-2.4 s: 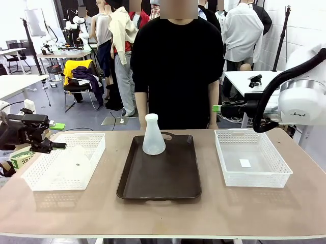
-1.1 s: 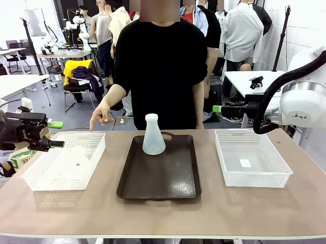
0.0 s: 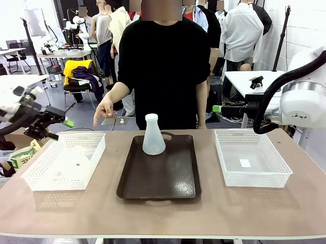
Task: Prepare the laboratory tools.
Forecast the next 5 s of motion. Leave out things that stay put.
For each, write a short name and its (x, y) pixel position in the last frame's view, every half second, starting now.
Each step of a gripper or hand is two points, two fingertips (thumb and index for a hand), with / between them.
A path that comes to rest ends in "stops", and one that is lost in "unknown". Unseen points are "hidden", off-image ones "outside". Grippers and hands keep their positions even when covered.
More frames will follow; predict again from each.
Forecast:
hand on the left: (109, 117)/(95, 127) (111, 117)/(95, 128) (111, 115)/(96, 126) (111, 116)/(96, 127) (112, 117)/(96, 127) (112, 116)/(96, 127) (113, 116)/(96, 127) (112, 116)/(95, 127) (112, 115)/(96, 126) (115, 110)/(104, 118) (123, 119)/(115, 126)
robot's left gripper: (73, 126)/(58, 138) (79, 126)/(58, 137) (74, 131)/(49, 140) (82, 140)/(58, 148) (85, 148)/(63, 155) (88, 151)/(66, 157) (89, 152)/(67, 157) (88, 152)/(69, 157) (85, 156)/(72, 159) stops

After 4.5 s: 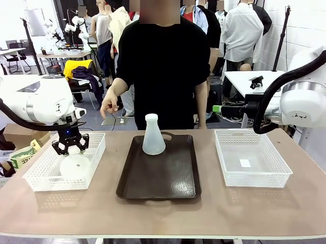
large translucent conical flask: (75, 163) (75, 163) (76, 163) (75, 161) (73, 152) (65, 145) (52, 142) (52, 143) (57, 139) (69, 130) (88, 125)
hand on the left: (115, 110)/(104, 118) (123, 119)/(115, 126) (132, 129)/(126, 135) (134, 134)/(129, 139) (133, 136)/(129, 142) (132, 136)/(128, 142) (132, 136)/(128, 142) (133, 136)/(129, 141) (135, 134)/(131, 140) (138, 132)/(133, 138) (140, 131)/(135, 137)
hand on the right: (199, 132)/(202, 138) (198, 132)/(202, 138) (198, 132)/(201, 138) (197, 132)/(201, 138) (197, 133)/(200, 139) (191, 129)/(194, 135) (181, 123)/(186, 128) (172, 116)/(175, 129) (169, 118)/(173, 134) (172, 117)/(175, 134) (172, 115)/(174, 132)
robot's left gripper: (83, 157)/(69, 160) (84, 157)/(71, 160) (84, 157)/(71, 160) (84, 157)/(71, 160) (84, 141)/(70, 145) (80, 133)/(65, 137) (75, 130)/(61, 133) (76, 131)/(61, 134) (76, 131)/(61, 134) (91, 119)/(79, 121) (126, 108)/(118, 108)

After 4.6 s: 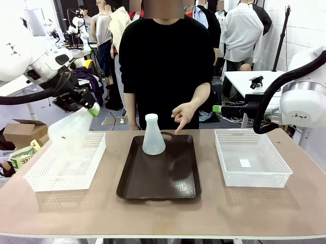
large translucent conical flask: (72, 128) (92, 124) (112, 120) (134, 129) (158, 147) (159, 152) (159, 153) (157, 156) (156, 160) stops
hand on the left: (139, 132)/(134, 138) (140, 131)/(136, 137) (142, 131)/(138, 137) (142, 131)/(139, 137) (142, 131)/(139, 136) (142, 131)/(139, 137) (143, 132)/(139, 137) (143, 133)/(139, 138) (143, 134)/(140, 139) (144, 134)/(141, 139) (146, 134)/(143, 140)
hand on the right: (172, 116)/(175, 134) (172, 114)/(174, 132) (172, 112)/(173, 129) (173, 111)/(174, 129) (174, 111)/(177, 129) (175, 112)/(176, 130) (178, 111)/(179, 129) (191, 115)/(192, 128) (205, 122)/(207, 129) (207, 128)/(210, 135) (210, 131)/(213, 137)
robot's left gripper: (99, 114)/(87, 117) (131, 106)/(124, 104) (139, 105)/(133, 104) (149, 111)/(145, 109) (172, 134)/(173, 126) (168, 142)/(168, 133) (169, 141)/(169, 133) (167, 144)/(166, 137) (165, 148)/(166, 138) (162, 152)/(164, 141) (159, 150)/(160, 140)

